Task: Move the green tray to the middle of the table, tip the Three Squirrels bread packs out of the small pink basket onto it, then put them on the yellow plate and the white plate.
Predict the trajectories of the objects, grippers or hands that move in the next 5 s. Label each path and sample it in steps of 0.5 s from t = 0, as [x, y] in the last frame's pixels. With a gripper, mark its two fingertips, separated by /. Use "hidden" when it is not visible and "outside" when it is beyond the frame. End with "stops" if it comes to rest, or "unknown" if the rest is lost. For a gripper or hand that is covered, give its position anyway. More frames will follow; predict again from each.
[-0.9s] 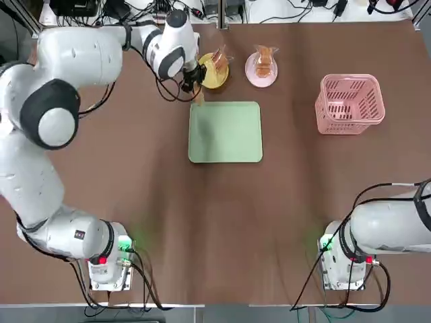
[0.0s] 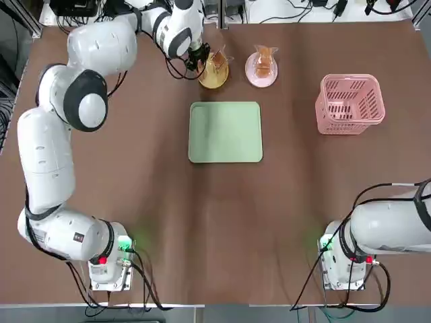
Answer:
left gripper: [197, 67]/[205, 64] [198, 64]/[206, 61] [201, 64]/[208, 61] [202, 66]/[210, 63] [203, 67]/[211, 64] [204, 67]/[211, 64] [204, 67]/[211, 64] [200, 69]/[215, 59] [199, 68]/[215, 59] [196, 69]/[212, 60] [193, 70]/[209, 62]

